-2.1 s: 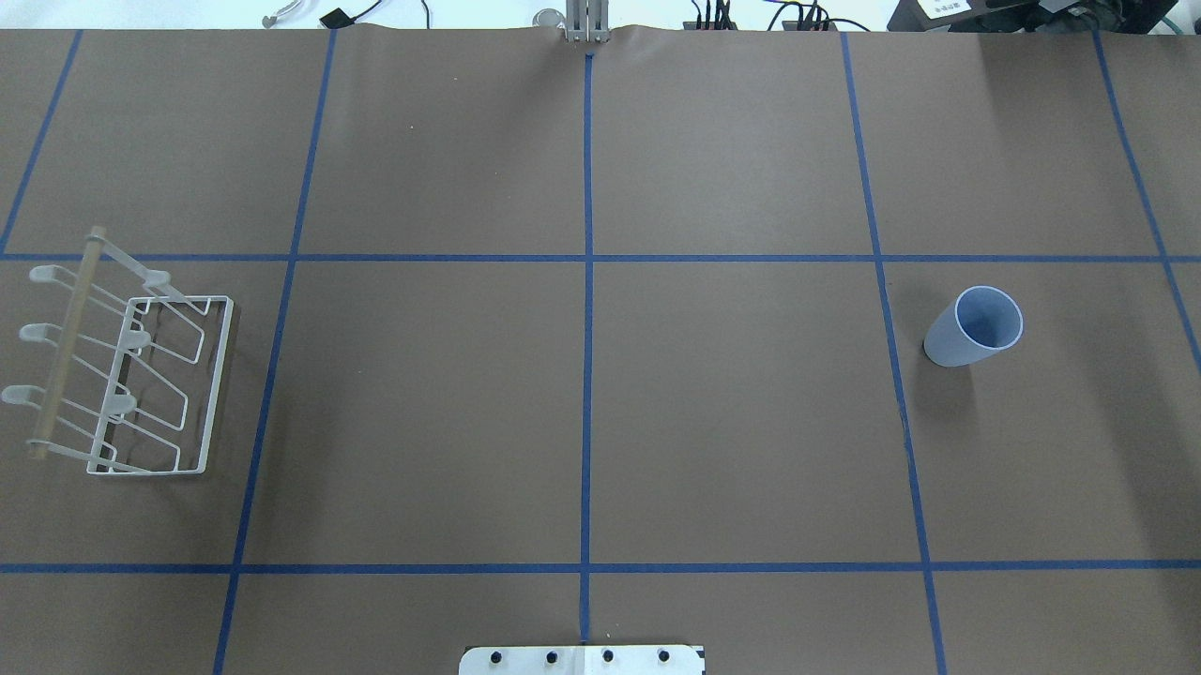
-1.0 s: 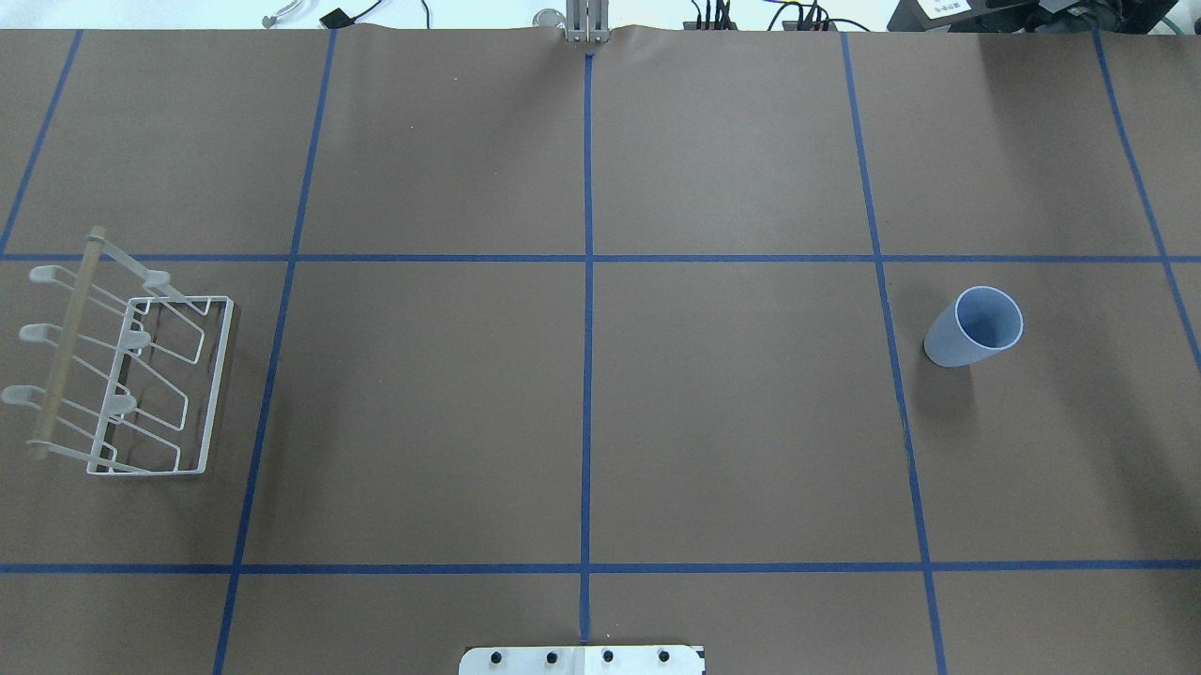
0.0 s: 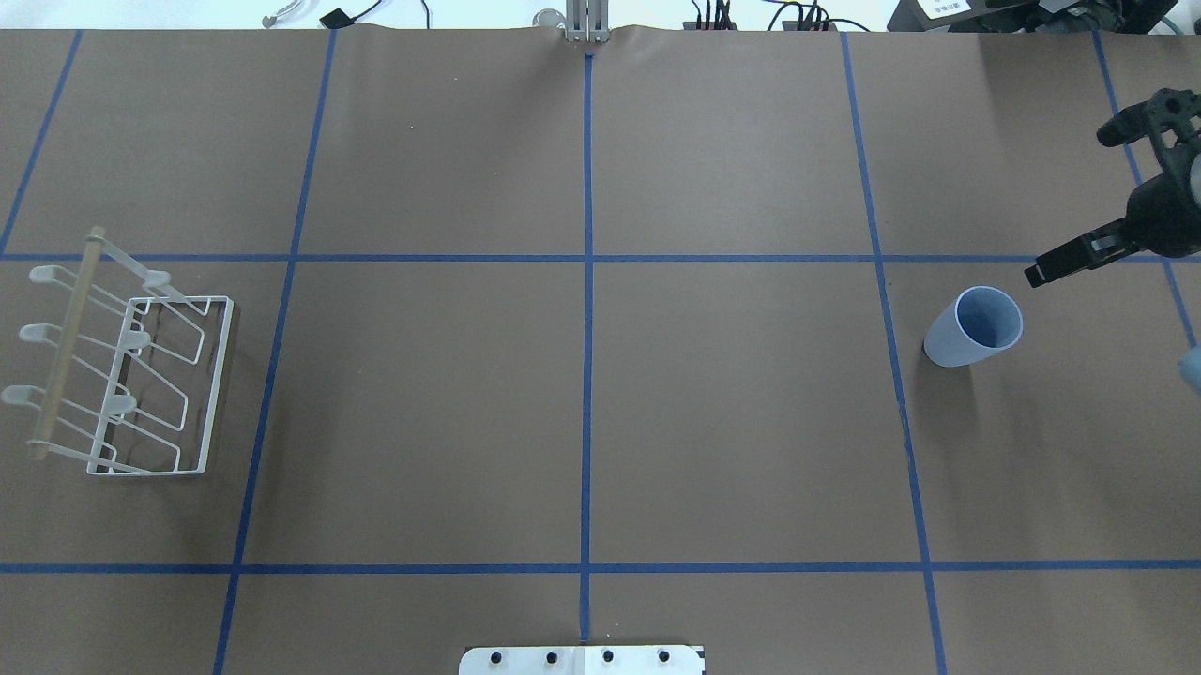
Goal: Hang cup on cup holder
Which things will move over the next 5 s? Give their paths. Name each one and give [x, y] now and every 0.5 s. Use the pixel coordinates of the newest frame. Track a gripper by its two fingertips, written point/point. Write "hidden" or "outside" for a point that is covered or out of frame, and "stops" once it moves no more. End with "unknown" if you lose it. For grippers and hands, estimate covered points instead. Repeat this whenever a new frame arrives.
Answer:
light blue cup: [974, 326] [972, 328] [971, 330] [944, 291] [911, 240] [877, 189] [846, 205] [784, 265] [688, 345] [639, 374] [610, 394]
robot's left gripper: outside outside outside outside outside outside/[7, 129] [202, 134]/[244, 132] [382, 221]/[413, 177] [492, 319]/[524, 258] [517, 383]/[545, 313] [525, 403]/[554, 335]
robot's right gripper: [1019, 295]/[1080, 272] [989, 326]/[1039, 304] [998, 326]/[1007, 322] [1006, 299]/[1009, 298] [965, 235]/[968, 235] [917, 198]/[919, 198] [888, 213]/[889, 213] [825, 272]/[824, 273] [715, 353]/[715, 352] [675, 372]/[675, 371] [647, 392]/[646, 391]

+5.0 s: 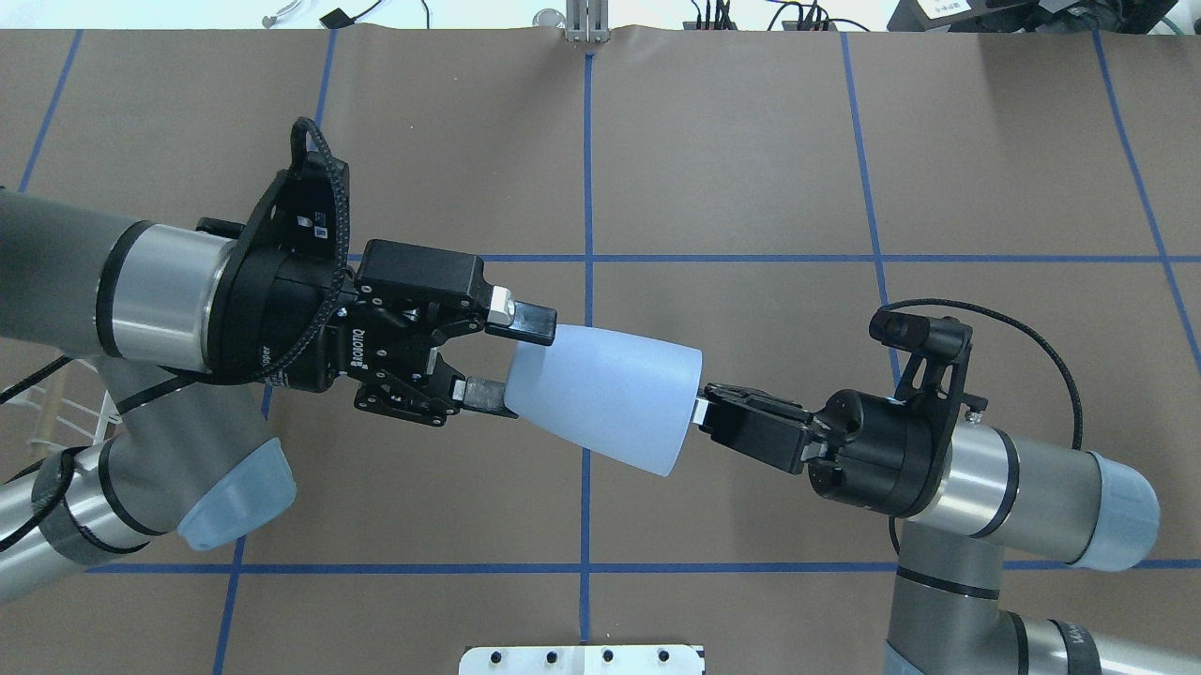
light blue cup: [608, 396] [601, 408] [606, 405] [603, 394] [578, 340] [520, 257] [425, 197] [333, 126] [239, 127] [167, 148] [137, 210]
robot's left gripper: [525, 404]/[554, 335] [530, 403]/[557, 339] [538, 402]/[556, 356] [537, 396]/[553, 351] [512, 338]/[524, 287] [443, 250]/[457, 196] [355, 184]/[386, 143] [269, 112]/[308, 80] [182, 73]/[230, 61] [84, 124]/[146, 140] [62, 185]/[120, 207]
robot's right gripper: [645, 394]/[645, 393] [639, 404]/[638, 402] [637, 402]/[637, 400] [667, 408]/[659, 392] [778, 413]/[763, 393] [886, 344]/[894, 342] [1011, 269]/[1045, 284] [1129, 266]/[1186, 275] outside outside outside

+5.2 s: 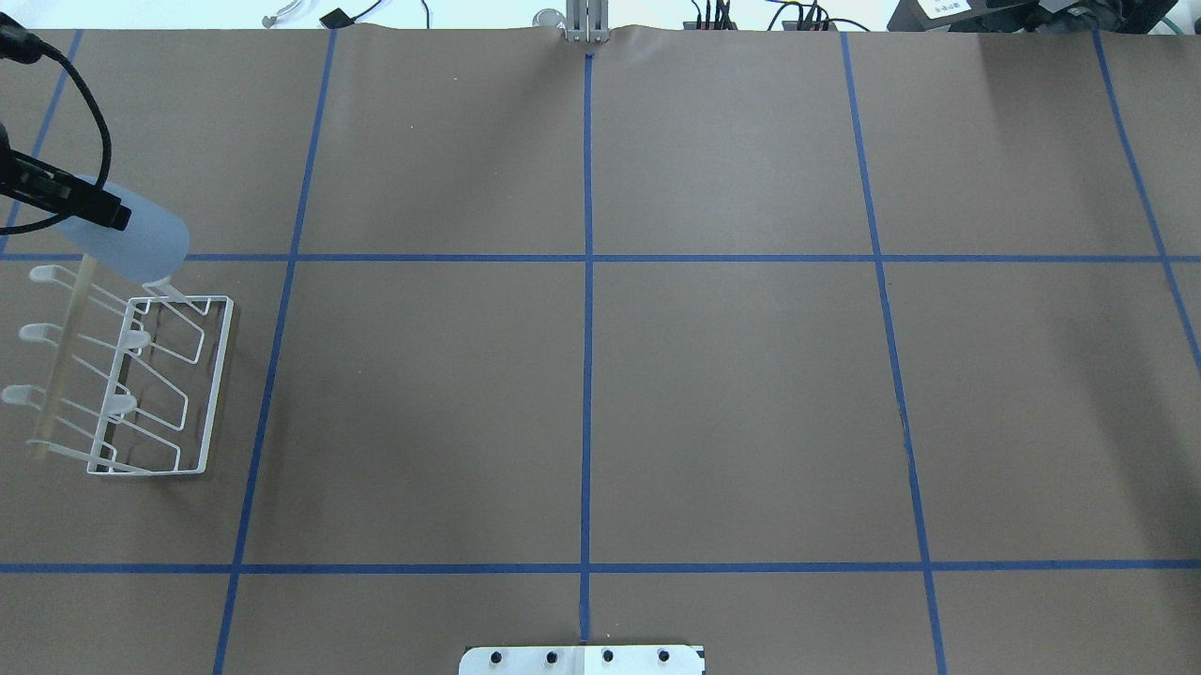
light blue cup: [128, 231] [140, 248] [153, 265] [168, 278] [180, 287] stops
robot's left gripper: [73, 198]/[130, 220] [87, 220]/[141, 242] [101, 236]/[154, 258] [126, 245]/[177, 267] [143, 259]/[192, 280] [151, 264]/[201, 286] [136, 243]/[203, 274] [16, 172]/[85, 210] outside outside outside

